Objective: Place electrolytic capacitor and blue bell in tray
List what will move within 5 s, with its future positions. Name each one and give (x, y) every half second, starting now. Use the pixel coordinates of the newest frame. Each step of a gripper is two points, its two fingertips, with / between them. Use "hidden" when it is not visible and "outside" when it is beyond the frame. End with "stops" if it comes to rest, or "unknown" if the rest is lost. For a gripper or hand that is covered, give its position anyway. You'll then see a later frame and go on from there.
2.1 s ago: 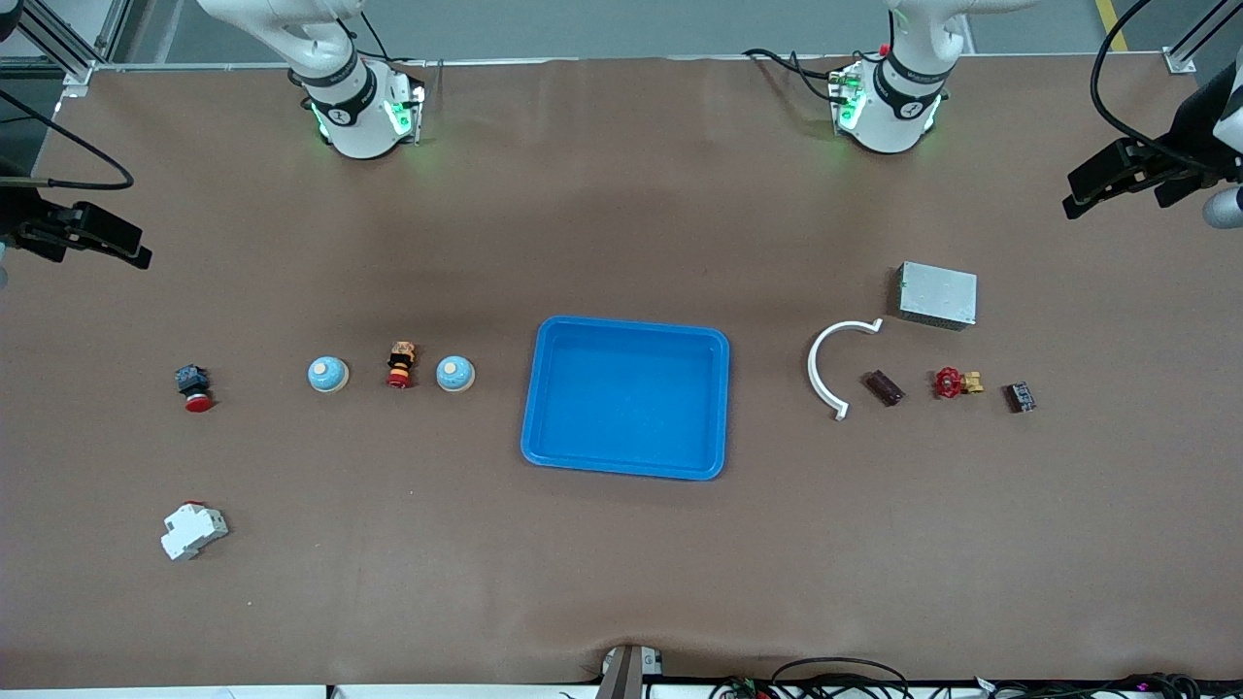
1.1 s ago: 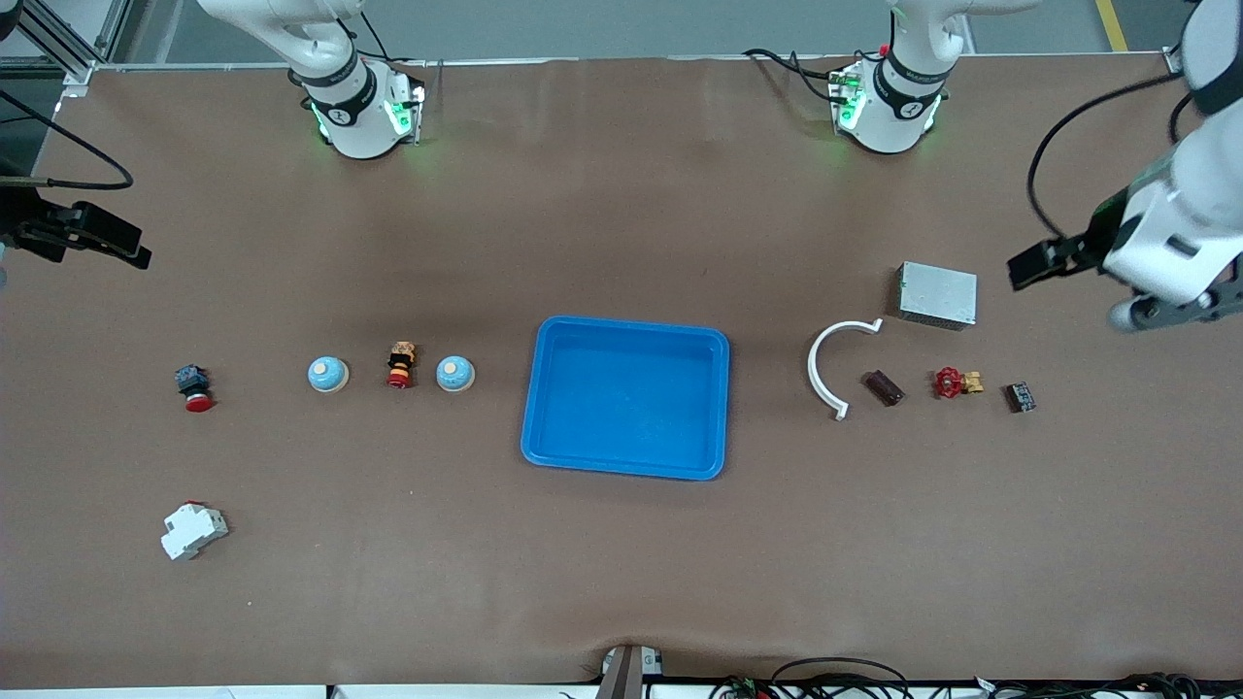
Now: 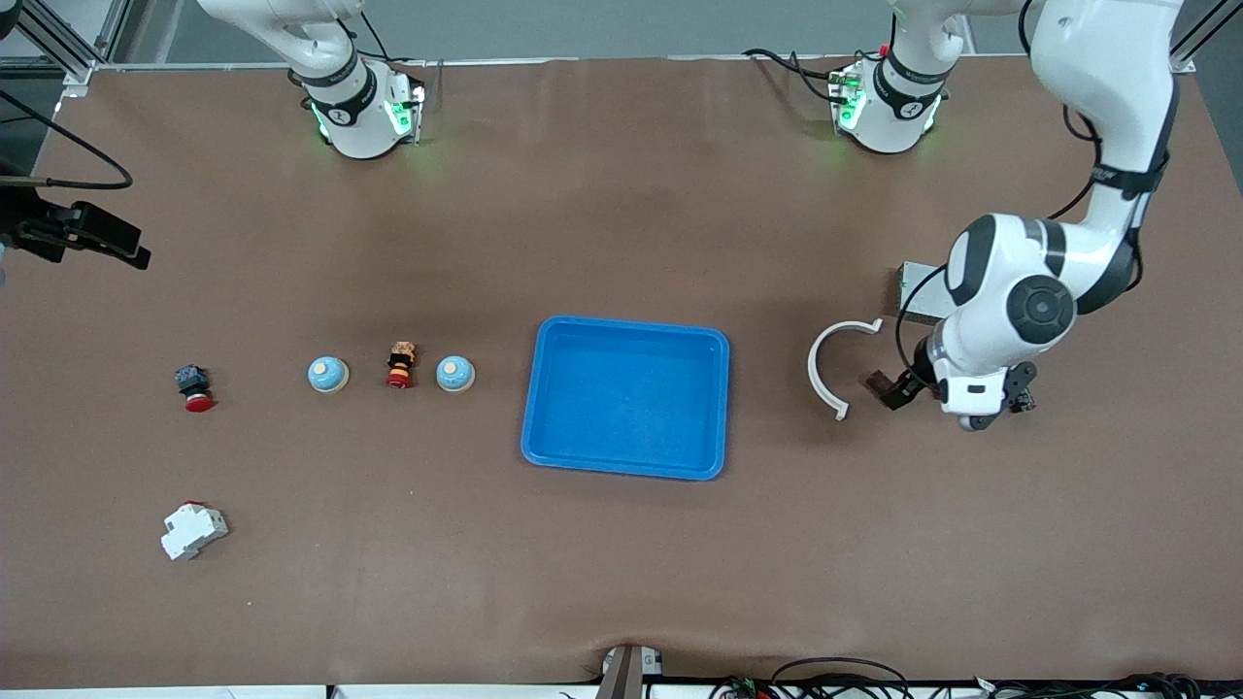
dark brown electrolytic capacitor: (884, 388) (884, 388) (886, 388) (891, 388) (801, 381) (721, 375) hidden hidden hidden (691, 365) (691, 365)
robot's left gripper: (890, 396)/(925, 359) (872, 404)/(898, 375) (877, 397)/(889, 383) (886, 396)/(897, 384) (798, 389)/(808, 376) (708, 376)/(717, 362) (687, 371)/(696, 358) (686, 371)/(695, 357) (679, 396)/(706, 354) (782, 415)/(822, 368) (948, 418)/(1003, 384)
robot's right gripper: (66, 256)/(145, 262) (74, 258)/(153, 263) (175, 305)/(251, 300) (315, 357)/(381, 348) (364, 346)/(427, 334) (384, 362)/(442, 345) (396, 371)/(448, 345) (418, 380)/(464, 351) (416, 394)/(457, 361) (429, 389)/(468, 356) (431, 386)/(469, 354)

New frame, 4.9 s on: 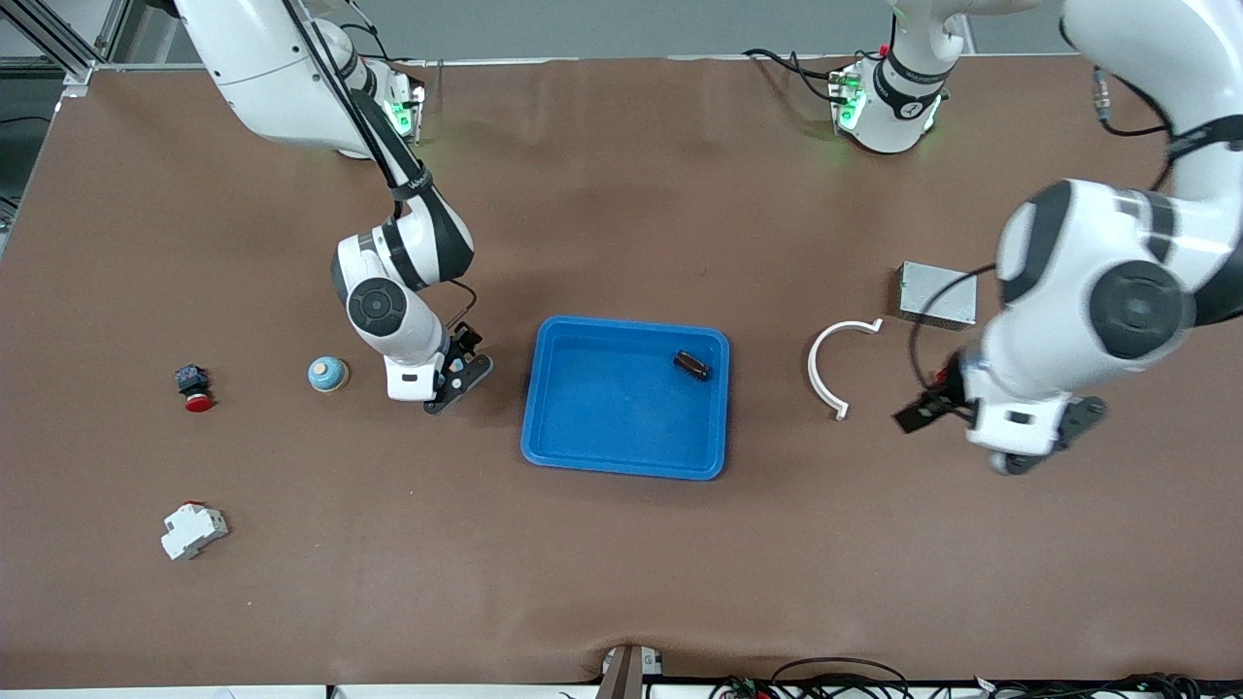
light blue bell: hidden hidden hidden (458, 373) hidden hidden hidden hidden hidden (579, 363) (579, 363)
short black electrolytic capacitor: hidden (1020, 396) (1020, 396) (1020, 396) (1019, 397) (1018, 406) (1014, 423) (978, 437) (875, 437) (781, 431) (738, 429)
robot's left gripper: (904, 417)/(957, 380) (997, 402)/(1053, 376) (985, 408)/(1035, 388) (1007, 406)/(1049, 391) (1002, 403)/(1027, 394) (1002, 409)/(1020, 403) (1004, 430)/(1022, 424) (968, 443)/(986, 434) (868, 439)/(883, 427) (776, 429)/(789, 414) (737, 432)/(748, 417)
robot's right gripper: (431, 387)/(469, 354) (434, 385)/(467, 356) (438, 382)/(465, 359) (446, 372)/(477, 352) (515, 341)/(550, 329) (529, 350)/(564, 340) (558, 352)/(593, 343) (558, 355)/(592, 347) (557, 357)/(591, 349) (554, 360)/(599, 350) (538, 350)/(590, 336)

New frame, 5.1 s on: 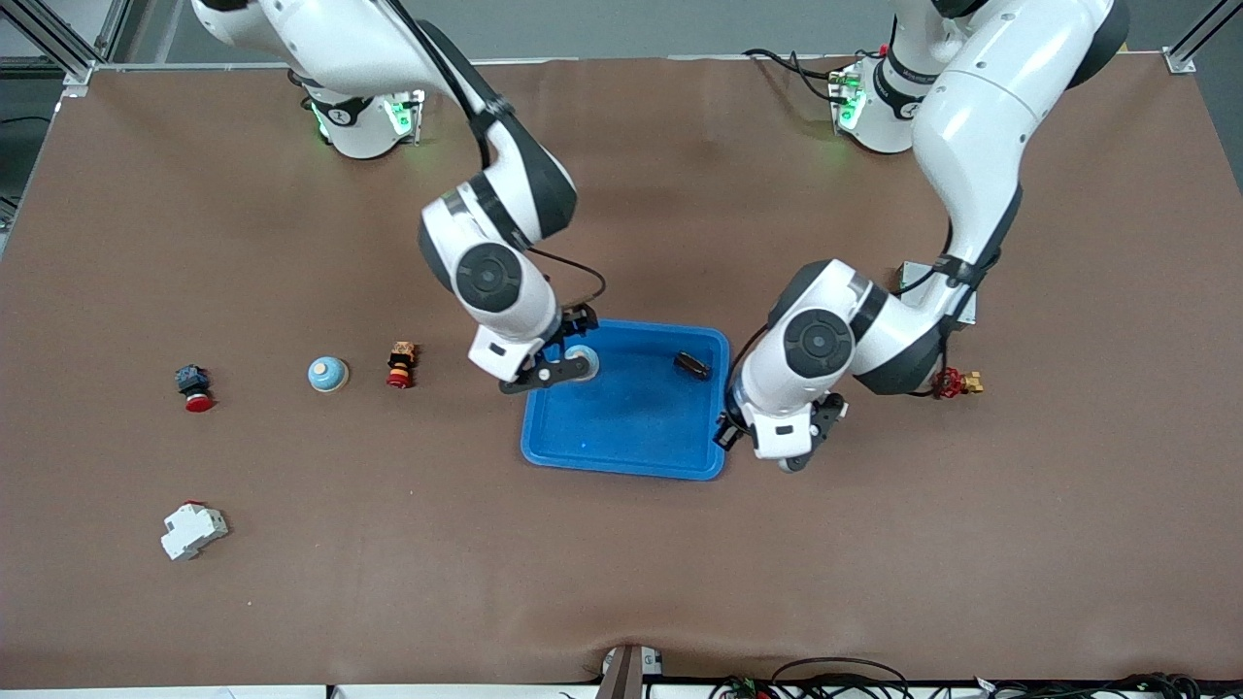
short black electrolytic capacitor: (730, 429) (690, 421) stops
robot's left gripper: (726, 431)/(737, 416) (685, 424)/(696, 409) (674, 425)/(685, 411) (677, 445)/(705, 407) (781, 457)/(823, 417) (924, 413)/(984, 379) (1028, 360)/(1097, 334) (1061, 324)/(1139, 303) (1121, 291)/(1207, 276) (1124, 254)/(1212, 241) (1109, 234)/(1199, 224)
robot's right gripper: (528, 345)/(581, 331) (437, 325)/(491, 297) (339, 319)/(386, 284) (274, 363)/(316, 325) (299, 381)/(337, 344) (309, 383)/(345, 347) (312, 384)/(347, 348) (317, 383)/(341, 358) (315, 383)/(339, 357) (395, 381)/(430, 362) (496, 371)/(534, 364)

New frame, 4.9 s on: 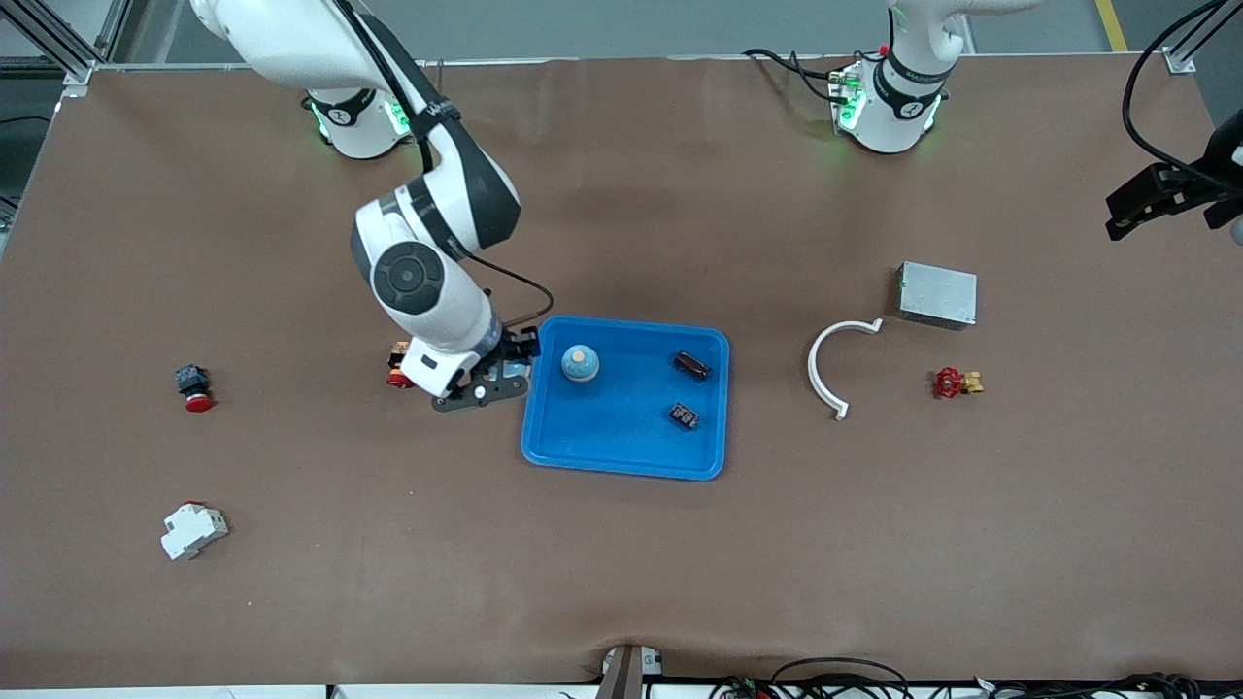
robot's left gripper: (1112, 234)/(1202, 224) (1077, 233)/(1166, 227) (1059, 245)/(1146, 240) (1056, 259)/(1143, 256) (1066, 257)/(1156, 254) (1069, 262)/(1160, 259) (1075, 265)/(1166, 261) stops
robot's right gripper: (490, 369)/(528, 361) (529, 383)/(565, 380) (544, 400)/(580, 397) (555, 407)/(590, 403) (558, 413)/(592, 409) (560, 411)/(594, 407) (558, 411)/(597, 405) (548, 399)/(599, 392) (508, 329)/(568, 319) (457, 271)/(520, 263) (358, 276)/(424, 270)

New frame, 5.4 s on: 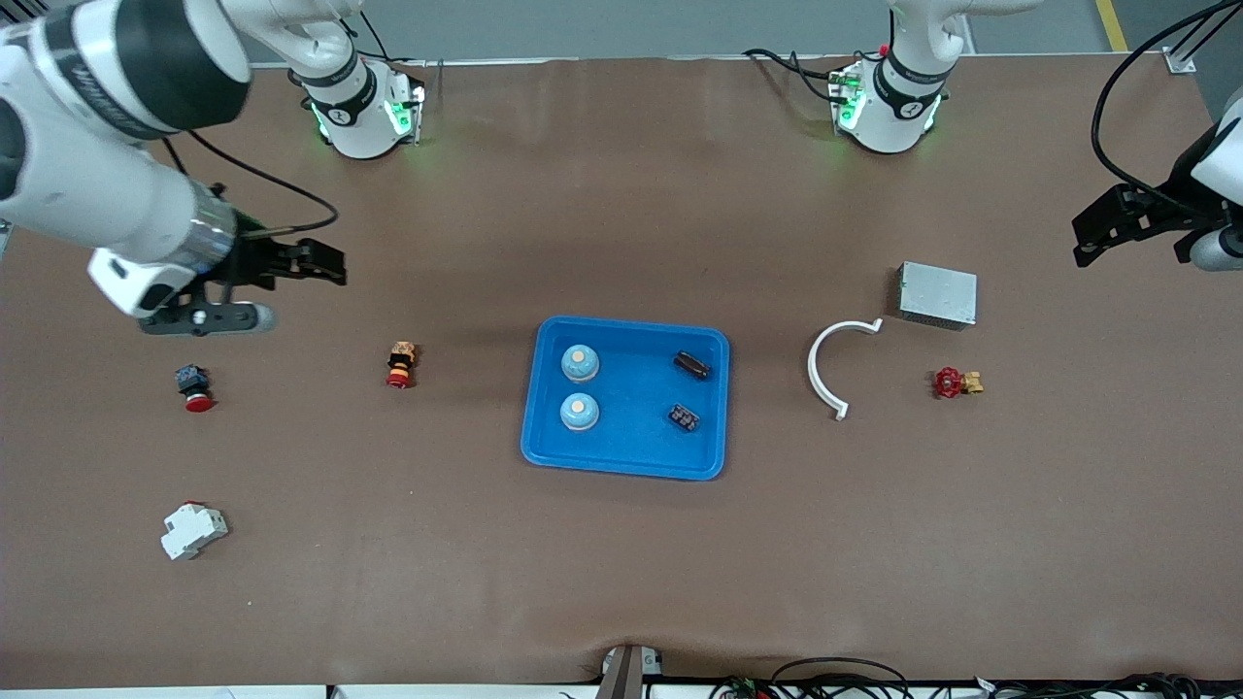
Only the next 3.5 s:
robot's left gripper: (1081, 260)/(1173, 257) (1082, 260)/(1174, 256) (1083, 260)/(1175, 256) (1080, 257)/(1172, 253) (1067, 255)/(1157, 253) (1052, 248)/(1140, 248) (1054, 239)/(1142, 239) (1058, 239)/(1147, 239)
robot's right gripper: (273, 283)/(339, 278) (134, 290)/(199, 286) (96, 289)/(168, 287) (95, 288)/(168, 286) (91, 289)/(165, 287) stops

